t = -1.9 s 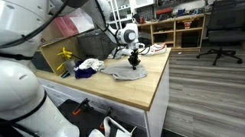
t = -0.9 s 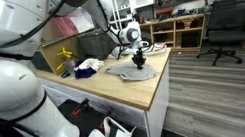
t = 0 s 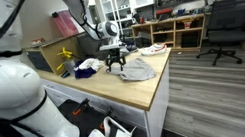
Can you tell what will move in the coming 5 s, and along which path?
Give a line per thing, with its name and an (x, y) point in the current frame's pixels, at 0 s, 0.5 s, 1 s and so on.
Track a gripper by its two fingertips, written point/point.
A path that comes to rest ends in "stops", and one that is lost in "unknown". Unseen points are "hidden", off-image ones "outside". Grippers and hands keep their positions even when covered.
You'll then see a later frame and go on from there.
grey towel: (133, 71) (133, 71) (133, 71) (133, 71) (133, 71) (130, 72) (126, 75) (122, 78) (119, 80) stops
gripper: (122, 71)/(111, 71) (125, 77)/(114, 82) (124, 77)/(114, 83) (126, 75)/(117, 80) (126, 78)/(122, 80) (117, 81)/(117, 81) (107, 76)/(106, 76) (100, 69)/(100, 69) (101, 67)/(96, 65) (111, 66)/(101, 64) (119, 64)/(116, 64)

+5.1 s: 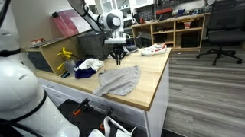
grey towel: (118, 80) (118, 80) (118, 80) (118, 80) (119, 80) (123, 78) (126, 75) stops
gripper: (120, 64)/(118, 64) (127, 69)/(127, 69) (130, 72)/(130, 72) (132, 70)/(132, 70) (133, 70)/(133, 70) (136, 67)/(136, 67) (138, 64)/(138, 64) (141, 59)/(141, 59) (132, 59)/(132, 59) (121, 65)/(117, 65) (117, 70)/(107, 72)

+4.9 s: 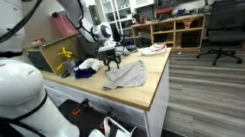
grey towel: (126, 75) (126, 75) (126, 75) (126, 75) (126, 75) (126, 75) (125, 76) (119, 77) (117, 78) stops
gripper: (118, 69)/(110, 70) (112, 73)/(102, 75) (111, 76)/(101, 78) (112, 78)/(103, 80) (111, 81)/(106, 82) (109, 83)/(109, 83) (102, 79)/(102, 79) (96, 70)/(95, 70) (92, 68)/(85, 65) (110, 63)/(99, 61) (119, 62)/(115, 62)

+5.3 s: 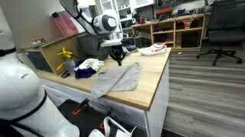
gripper: (121, 66)/(120, 66) (126, 72)/(126, 72) (128, 78)/(128, 78) (129, 82)/(129, 82) (135, 85)/(135, 85) (141, 87)/(141, 87) (143, 83)/(143, 83) (132, 73)/(132, 73) (119, 71)/(119, 71) (111, 71)/(108, 71) (111, 70)/(104, 68)

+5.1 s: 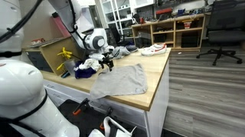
grey towel: (120, 81) (120, 81) (119, 81) (118, 80) (119, 79) (118, 78) (118, 78) stops
gripper: (111, 71)/(104, 68) (108, 74)/(104, 71) (106, 73)/(105, 72) (106, 71)/(106, 71) (111, 68)/(111, 68) (112, 68)/(112, 67) (109, 66)/(108, 66) (112, 62)/(107, 61) (124, 57)/(119, 56) (130, 60)/(129, 60) (133, 65)/(133, 65)

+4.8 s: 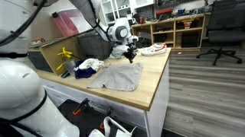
gripper: (132, 63)/(132, 63) (135, 67)/(135, 67) (140, 65)/(140, 65) (145, 65)/(145, 65) (143, 63)/(143, 63) (138, 65)/(138, 65) (143, 66)/(143, 66) (147, 66)/(147, 66) (143, 63)/(139, 63) (132, 66)/(125, 65) (125, 67)/(118, 65)

